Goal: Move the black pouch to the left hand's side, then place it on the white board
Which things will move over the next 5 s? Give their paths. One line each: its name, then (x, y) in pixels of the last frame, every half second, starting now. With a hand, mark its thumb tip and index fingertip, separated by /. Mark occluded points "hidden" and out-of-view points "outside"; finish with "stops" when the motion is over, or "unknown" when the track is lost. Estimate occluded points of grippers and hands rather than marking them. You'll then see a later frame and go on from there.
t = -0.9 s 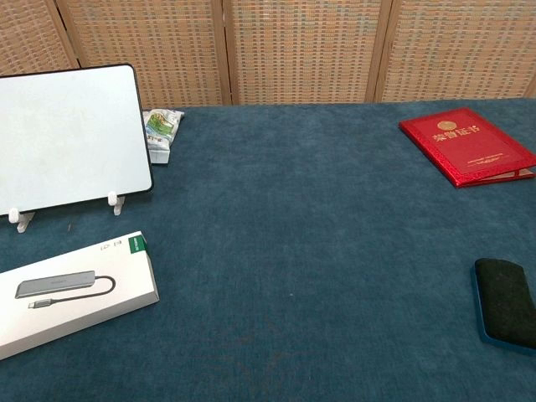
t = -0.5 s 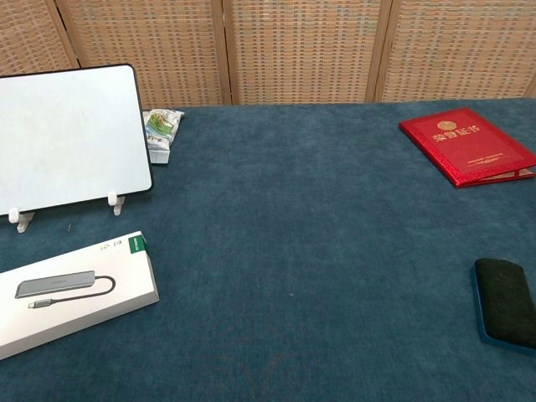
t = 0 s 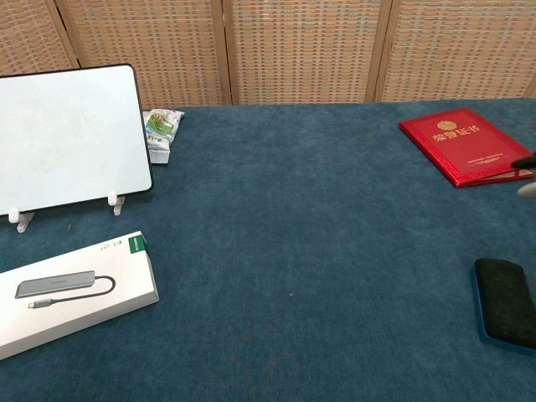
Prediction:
black pouch with blue base: (507, 306) (507, 306) (500, 295) (448, 267) (334, 260) (252, 268) (242, 278) stops
left robot hand: outside outside outside outside outside outside outside outside outside (70, 173)/(162, 101) (139, 227)/(235, 211)
right robot hand: (534, 264)/(519, 193) (534, 318)/(481, 281) (531, 300)/(483, 274) (477, 271)/(435, 248) (357, 267)/(319, 244) (274, 273)/(238, 249) (263, 269)/(179, 216) (352, 170)/(270, 70) outside outside outside

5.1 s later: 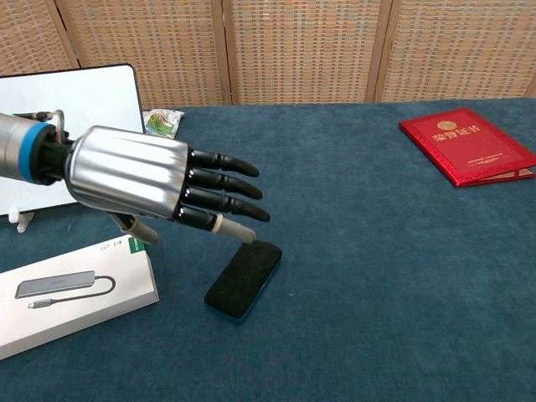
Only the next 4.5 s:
black pouch with blue base: (244, 281) (244, 281) (244, 281) (235, 276) (198, 181) (84, 131) (39, 131) (50, 130) (60, 130) (64, 130)
left robot hand: (156, 240)/(253, 239) (195, 257)/(296, 265) (210, 271)/(313, 284) (210, 275)/(268, 283) (175, 186)/(221, 184) (60, 140)/(105, 130) (13, 142)/(60, 129) (21, 137)/(76, 116) (19, 121)/(97, 87) outside

